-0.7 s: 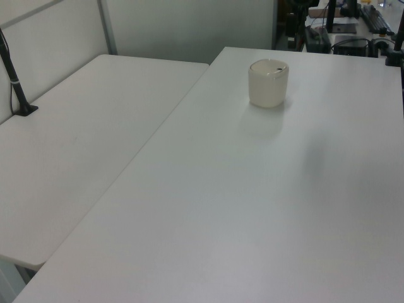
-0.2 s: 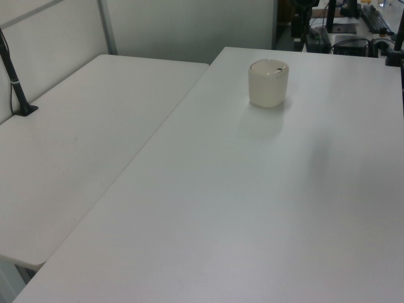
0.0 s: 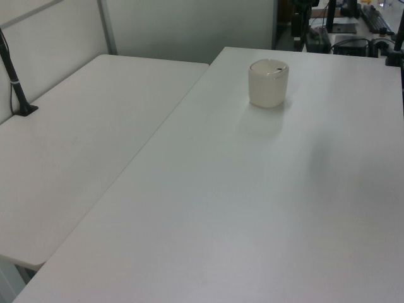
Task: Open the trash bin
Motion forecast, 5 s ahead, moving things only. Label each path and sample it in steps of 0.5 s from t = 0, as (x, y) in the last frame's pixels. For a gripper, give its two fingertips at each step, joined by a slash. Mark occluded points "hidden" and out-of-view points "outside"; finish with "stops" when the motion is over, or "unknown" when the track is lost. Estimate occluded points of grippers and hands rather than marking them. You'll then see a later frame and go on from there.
gripper: (305, 33)/(298, 47) (299, 37)/(296, 46) (295, 43)/(295, 43) (289, 40)/(289, 40) (280, 58)/(280, 58) (273, 65)/(273, 65) (270, 68)/(270, 68) (266, 63)/(266, 63) (272, 57)/(271, 58) (286, 54)/(285, 54) (290, 55)/(287, 59)

